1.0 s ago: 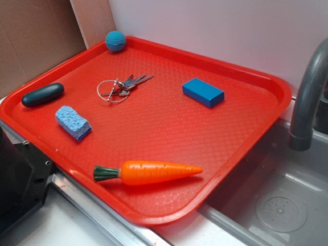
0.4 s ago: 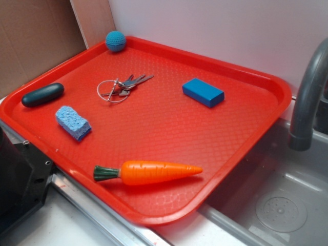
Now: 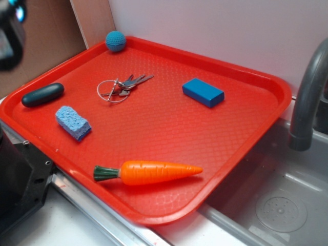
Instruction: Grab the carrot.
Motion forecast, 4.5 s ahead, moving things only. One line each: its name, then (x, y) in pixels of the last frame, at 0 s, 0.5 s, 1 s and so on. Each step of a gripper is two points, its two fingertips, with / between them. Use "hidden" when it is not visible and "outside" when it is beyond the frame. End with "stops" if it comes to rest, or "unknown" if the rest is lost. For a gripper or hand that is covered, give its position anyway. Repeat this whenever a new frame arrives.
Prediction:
orange toy carrot: (148, 173) (148, 173) (148, 173) (148, 173) (148, 173) (148, 173) (146, 172) (144, 170) (125, 146) (70, 88)
robot's right gripper: (26, 33)/(17, 64) (32, 50)/(13, 89) (103, 53)/(106, 90) (111, 105)/(116, 141) (116, 110)/(122, 146) (132, 123)/(135, 162) (163, 152)/(167, 192) (156, 164)/(160, 193) (145, 155)/(150, 182) (81, 90)/(103, 115)

